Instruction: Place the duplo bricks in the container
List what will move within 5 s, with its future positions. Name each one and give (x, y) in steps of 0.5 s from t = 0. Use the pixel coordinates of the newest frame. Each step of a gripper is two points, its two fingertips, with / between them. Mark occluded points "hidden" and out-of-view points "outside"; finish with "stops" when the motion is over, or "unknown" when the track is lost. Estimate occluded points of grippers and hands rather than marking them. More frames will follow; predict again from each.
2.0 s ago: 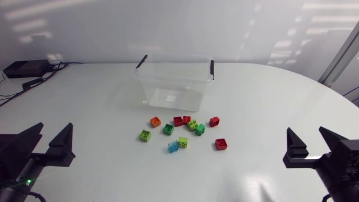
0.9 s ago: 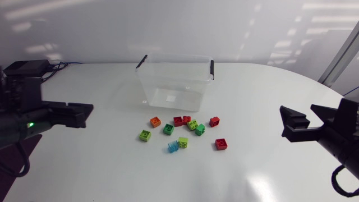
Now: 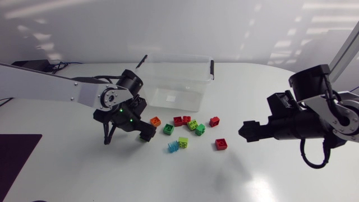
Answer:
lime green duplo brick: (145, 136) (144, 136) hidden hidden hidden (163, 97) (163, 97) (163, 97) (163, 97) (164, 97) (166, 98)
red duplo brick: (221, 144) (221, 144) (221, 144) (219, 125) (216, 94) (208, 67) (194, 75) (187, 92) stops
orange duplo brick: (155, 122) (155, 122) (155, 122) (155, 122) (155, 122) (155, 122) (155, 122) (154, 116) (151, 101) (151, 91) (156, 90)
robot's left gripper: (132, 133)/(150, 142) (140, 136)/(151, 141) (141, 128)/(148, 131) (138, 72)/(146, 74) (152, 59)/(163, 62) (137, 59)/(157, 64) (140, 109)/(154, 122) (149, 120)/(158, 134) (155, 121)/(158, 126) (147, 73)/(152, 80) (155, 62)/(164, 67)
robot's right gripper: (238, 134)/(261, 131) (225, 138)/(246, 134) (215, 146)/(232, 141) (217, 145)/(223, 143) (215, 108)/(222, 106) (202, 68)/(210, 67) (191, 70)/(204, 67) (202, 90)/(223, 84) (209, 127)/(227, 119) (208, 126)/(222, 120) (218, 114)/(225, 111)

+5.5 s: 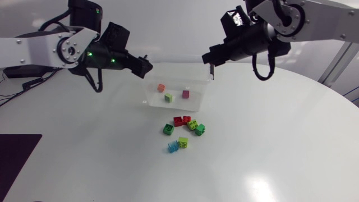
red duplo brick: (186, 94) (186, 94) (167, 93) (166, 94) (165, 94) (165, 94) (165, 94) (165, 93) (165, 93) hidden hidden
dark green duplo brick: (168, 130) (168, 130) hidden (165, 128) hidden hidden (157, 79) (161, 93) (162, 99) hidden hidden
bright green duplo brick: (200, 130) (200, 130) (200, 130) (200, 130) (200, 129) (202, 128) (205, 117) (203, 77) (197, 74) (194, 93) (194, 109)
robot's left gripper: (136, 63)/(154, 72) (150, 115)/(164, 127) (159, 123)/(174, 133) (163, 127)/(171, 133) (160, 128)/(166, 131) (150, 69)/(157, 72) (154, 68)/(167, 73) (139, 63)/(159, 73) (156, 119)/(170, 137) (166, 134)/(176, 154) (171, 148)/(174, 156)
robot's right gripper: (209, 62)/(216, 59) (190, 63)/(196, 61) (190, 82)/(209, 74) (205, 127)/(225, 116) (199, 142)/(215, 130) (196, 136)/(206, 129) (207, 127)/(213, 122) (207, 72)/(215, 68) (192, 69)/(198, 67) (199, 88)/(219, 80) (200, 143)/(219, 129)

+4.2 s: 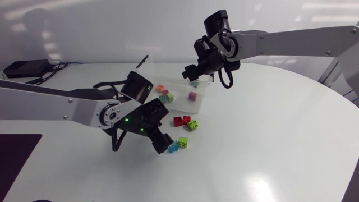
bright green duplo brick: (194, 84) (194, 99) (194, 109) (194, 109) hidden hidden (194, 109) stops
translucent blue duplo brick: (173, 146) (173, 146) (168, 137) (162, 110) (163, 76) (167, 66) (176, 94) (176, 94) hidden hidden hidden
lime green duplo brick: (183, 143) (183, 143) (183, 143) (183, 143) hidden hidden hidden (200, 67) (194, 90) (192, 101) (192, 101)
robot's left gripper: (160, 129)/(172, 148) (168, 141)/(176, 159) (170, 149)/(171, 154) (152, 114)/(154, 119) (157, 63)/(161, 66) (160, 60)/(170, 64) (149, 65)/(166, 76) (165, 106)/(176, 123) (171, 113)/(178, 129) (173, 115)/(179, 130) (180, 122)/(182, 129)
robot's right gripper: (189, 76)/(202, 71) (205, 118)/(225, 107) (191, 150)/(208, 135) (176, 144)/(189, 130) (181, 145)/(186, 139) (194, 127)/(198, 123) (200, 77)/(205, 74) (196, 66)/(201, 65) (192, 76)/(209, 70) (204, 118)/(223, 107) (196, 142)/(213, 129)

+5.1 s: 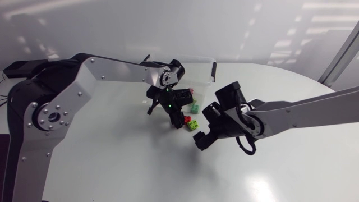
lime green duplo brick: (192, 101) (192, 101) (192, 101) (192, 101) (192, 101) (196, 98) (198, 96) hidden hidden hidden hidden
red duplo brick: hidden hidden (162, 94) (166, 89) (170, 89) (170, 90) (170, 90) (170, 90) (170, 90) hidden hidden
lime green duplo brick: (192, 125) (192, 125) (192, 125) hidden hidden hidden (180, 102) (174, 103) (171, 103) stops
robot's left gripper: (180, 122)/(181, 128) (166, 136)/(167, 142) (163, 71)/(167, 77) (168, 58)/(176, 63) (155, 67)/(171, 76) (127, 63)/(148, 75) (95, 67)/(121, 77) (84, 79)/(111, 91) (84, 85)/(111, 97) (82, 88)/(109, 99) (83, 89)/(110, 100)
robot's right gripper: (194, 140)/(210, 128) (188, 128)/(203, 118) (189, 128)/(195, 124) (199, 120)/(205, 116) (197, 75)/(205, 72) (189, 74)/(196, 71) (186, 68)/(205, 64) (183, 109)/(203, 104) (179, 128)/(200, 123) (175, 122)/(194, 118) (179, 120)/(198, 118)

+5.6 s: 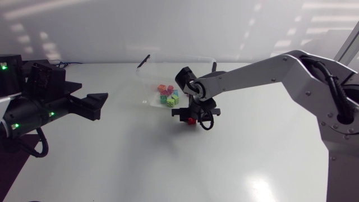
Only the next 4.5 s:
red duplo brick: (192, 120) (193, 124) hidden (190, 70) (183, 94) (181, 102) stops
robot's left gripper: (84, 89)/(110, 100) (83, 89)/(110, 100) (79, 88)/(107, 99) (74, 89)/(103, 101) (68, 92)/(97, 103) (48, 94)/(81, 104) (23, 101)/(61, 109) (21, 110)/(60, 117) (38, 121)/(72, 124) unknown
robot's right gripper: (188, 122)/(199, 122) (187, 123)/(195, 123) (195, 103)/(205, 102) (185, 65)/(194, 65) (183, 71)/(201, 70) (230, 57)/(259, 57) (281, 84)/(316, 85) (295, 103)/(332, 104) (288, 119)/(321, 119) unknown

